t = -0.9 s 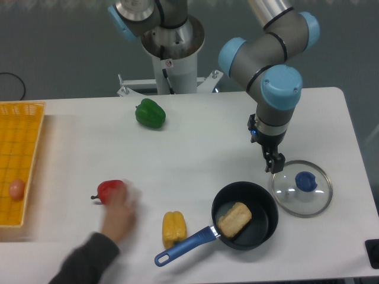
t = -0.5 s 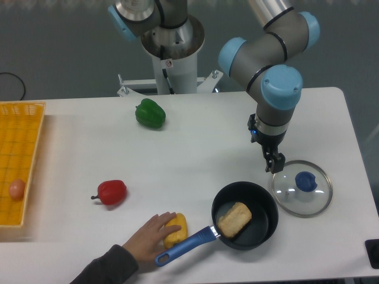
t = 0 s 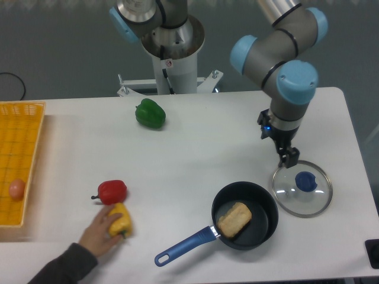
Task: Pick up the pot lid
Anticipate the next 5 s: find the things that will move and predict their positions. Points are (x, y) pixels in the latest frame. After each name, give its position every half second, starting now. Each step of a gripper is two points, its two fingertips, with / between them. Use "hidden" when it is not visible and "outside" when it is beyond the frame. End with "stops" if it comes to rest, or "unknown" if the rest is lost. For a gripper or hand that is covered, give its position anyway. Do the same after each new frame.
yellow bell pepper: (120, 220) (110, 221) stops
gripper: (280, 164)/(264, 139) (301, 161)/(281, 137) (307, 174)/(287, 150) (314, 190)/(294, 165) (312, 191)/(293, 166) (315, 190)/(296, 165) (315, 192)/(295, 167) (314, 194)/(295, 170) (312, 195)/(293, 171) (312, 195)/(293, 171) (310, 194)/(295, 174)

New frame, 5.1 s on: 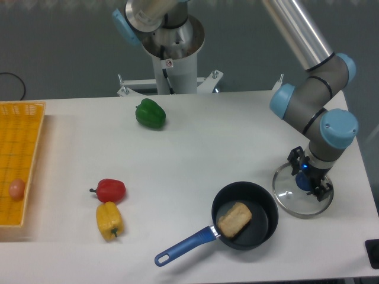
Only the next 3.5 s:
glass pot lid with blue knob: (303, 189) (300, 186) (298, 183) (294, 179) (286, 173) (278, 158) (271, 146) (269, 143)
gripper: (309, 194)/(295, 174) (309, 192)/(296, 175) (307, 189)/(294, 172) (301, 184)/(289, 167) (291, 176)/(280, 160) (281, 162)/(270, 145) (276, 148)/(265, 131) (273, 145)/(262, 128)

